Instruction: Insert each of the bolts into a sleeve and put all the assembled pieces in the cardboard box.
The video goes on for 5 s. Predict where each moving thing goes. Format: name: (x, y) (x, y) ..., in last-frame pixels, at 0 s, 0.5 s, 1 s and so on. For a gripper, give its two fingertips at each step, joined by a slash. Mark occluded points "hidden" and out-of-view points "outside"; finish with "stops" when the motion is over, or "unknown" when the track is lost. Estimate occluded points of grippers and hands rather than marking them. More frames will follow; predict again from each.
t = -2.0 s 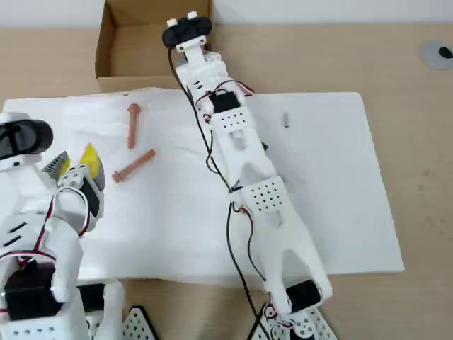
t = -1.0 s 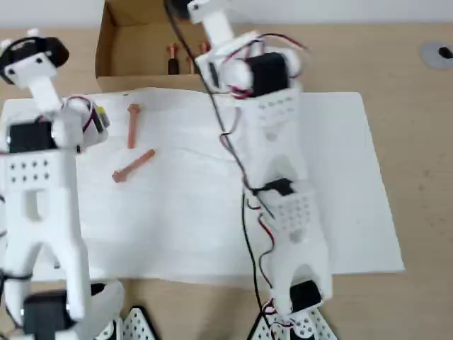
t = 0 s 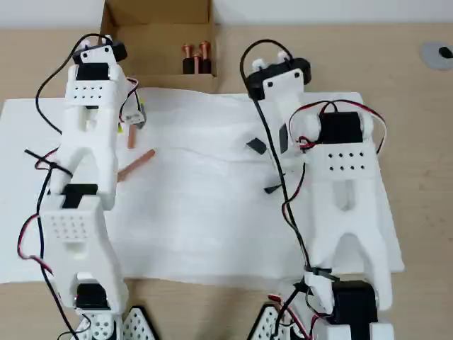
copper bolt: (133, 126) (133, 127) (133, 128) (127, 113) (134, 81) (108, 110) (104, 113) (100, 117) (103, 124) (103, 124) (105, 128)
left gripper: (119, 130)/(140, 126) (122, 113)/(141, 111) (127, 115)/(137, 115) (121, 101)/(131, 99) (128, 67)/(139, 66) (103, 89)/(119, 88) (97, 93)/(113, 91) (91, 97)/(107, 95) (96, 104)/(113, 103) (96, 104)/(113, 103) (98, 109)/(115, 107)
right gripper: (273, 145)/(299, 138) (273, 145)/(300, 138) (274, 144)/(301, 137) (274, 145)/(301, 138) (268, 160)/(289, 144) (255, 150)/(273, 132) (250, 149)/(268, 133) (246, 149)/(263, 133) (244, 151)/(261, 135) (228, 149)/(239, 135) (220, 145)/(228, 132)

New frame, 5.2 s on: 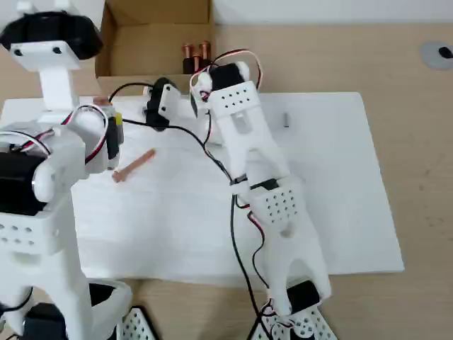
copper bolt: (107, 131) (100, 148) (93, 160) (88, 163) (81, 161) (74, 143) (86, 122) (101, 124) (114, 131) (118, 140) (129, 146)
black sleeve: hidden hidden hidden hidden hidden hidden (204, 146) (173, 159) (155, 166) stops
left gripper: (100, 112)/(116, 110) (89, 132)/(105, 129) (80, 146)/(97, 142) (75, 150)/(92, 146) (65, 146)/(84, 141) (55, 127)/(76, 120) (65, 107)/(87, 99) (74, 115)/(99, 104) (83, 123)/(110, 113) (88, 130)/(114, 121) (101, 134)/(128, 128)
right gripper: (216, 142)/(223, 130) (213, 145)/(219, 132) (211, 133)/(218, 121) (208, 102)/(218, 90) (219, 114)/(234, 100) (227, 155)/(242, 140) (196, 153)/(210, 139) (163, 164)/(177, 147) (144, 171)/(157, 152) stops

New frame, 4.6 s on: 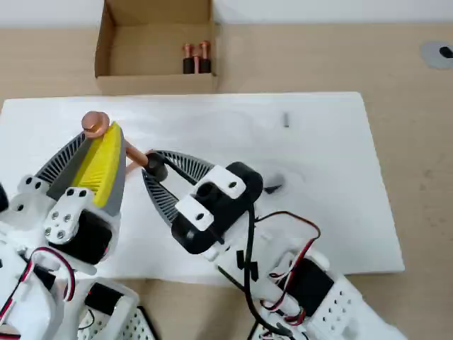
copper bolt: (119, 141) (132, 147) (134, 149) (135, 147) (135, 144) (136, 142) (137, 146) (137, 150) (144, 147) (156, 161) (176, 137)
black sleeve: (156, 166) (156, 166) (156, 166) (156, 167) (156, 168) (156, 169) (156, 168) (157, 166) (158, 166) (159, 170) (178, 147)
left gripper: (88, 131)/(115, 122) (104, 135)/(131, 129) (113, 137)/(137, 132) (113, 134)/(138, 130) (114, 132)/(138, 128) (115, 130)/(138, 125) (116, 136)/(140, 132) (117, 142)/(142, 140) (126, 137)/(149, 139) (125, 138)/(153, 141) (90, 147)/(118, 145)
right gripper: (144, 171)/(157, 152) (144, 171)/(157, 152) (144, 171)/(157, 151) (145, 172)/(157, 152) (145, 173)/(158, 152) (145, 174)/(158, 153) (145, 172)/(158, 152) (146, 171)/(159, 151) (147, 171)/(159, 151) (148, 173)/(161, 152) (168, 152)/(183, 139)

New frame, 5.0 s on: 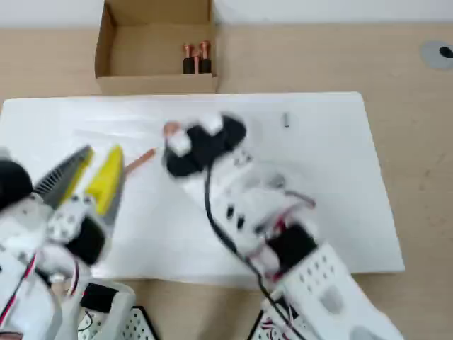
copper bolt: (176, 137) hidden hidden hidden hidden (176, 69) stops
black sleeve: (178, 147) hidden hidden hidden hidden (178, 75) stops
left gripper: (90, 147)/(118, 145) (71, 140)/(96, 133) (63, 139)/(88, 130) (72, 138)/(96, 130) (86, 135)/(109, 128) (107, 157)/(128, 142) (108, 177)/(118, 154) (107, 183)/(108, 158) (112, 185)/(112, 159) (119, 185)/(118, 160) (125, 182)/(123, 160)
right gripper: (168, 152)/(183, 139) (175, 84)/(189, 76) (174, 68)/(188, 61) (174, 76)/(189, 67) (176, 78)/(193, 66) (204, 84)/(223, 69) (230, 112)/(251, 98) (240, 133)/(261, 118) (240, 135)/(262, 121) stops

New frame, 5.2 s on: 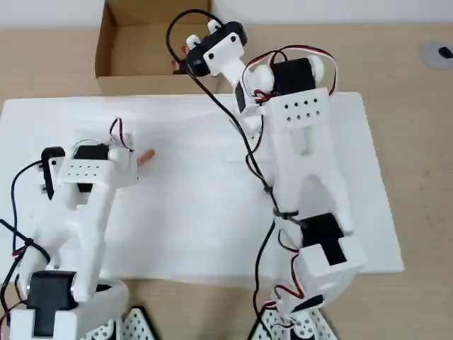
copper bolt: (133, 166) (133, 166) (134, 167) (128, 164) (98, 157) (58, 156) (42, 154) (40, 149) (43, 152) (43, 157) (42, 160)
left gripper: (126, 181)/(123, 160) (126, 178)/(122, 164) (126, 178)/(122, 167) (118, 172)/(116, 161) (88, 156)/(96, 148) (50, 144)/(69, 140) (27, 139)/(47, 132) (22, 132)/(43, 123) (26, 136)/(46, 126) (24, 143)/(45, 132) (22, 147)/(44, 135)
right gripper: (239, 137)/(260, 123) (239, 137)/(260, 123) (239, 137)/(260, 123) (239, 137)/(260, 123) (239, 142)/(262, 129) (246, 152)/(273, 144) (272, 163)/(305, 162) (273, 162)/(308, 163) (261, 159)/(297, 158) (259, 167)/(293, 168) (260, 174)/(291, 177)

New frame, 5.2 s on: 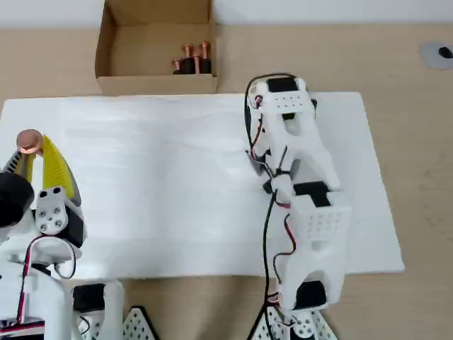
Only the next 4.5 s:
copper bolt: (42, 160) (42, 160) (42, 160) (42, 160) (36, 150) (30, 138) (52, 146) (81, 159) (110, 172) (131, 173)
black sleeve: (275, 183) (275, 183) (271, 181) (272, 142) hidden hidden hidden hidden (165, 188) (165, 188)
left gripper: (22, 147)/(44, 135) (22, 147)/(44, 135) (22, 147)/(44, 135) (22, 147)/(44, 135) (16, 142)/(37, 129) (9, 136)/(29, 122) (30, 144)/(53, 132) (58, 156)/(85, 146) (87, 168)/(116, 160) (110, 166)/(136, 160)
right gripper: (260, 175)/(291, 178) (260, 180)/(289, 181) (260, 182)/(282, 181) (261, 145)/(282, 142) (233, 150)/(252, 142) (198, 168)/(213, 153) (181, 178)/(195, 161) (169, 185)/(183, 168) (156, 192)/(170, 175) (154, 193)/(168, 176)

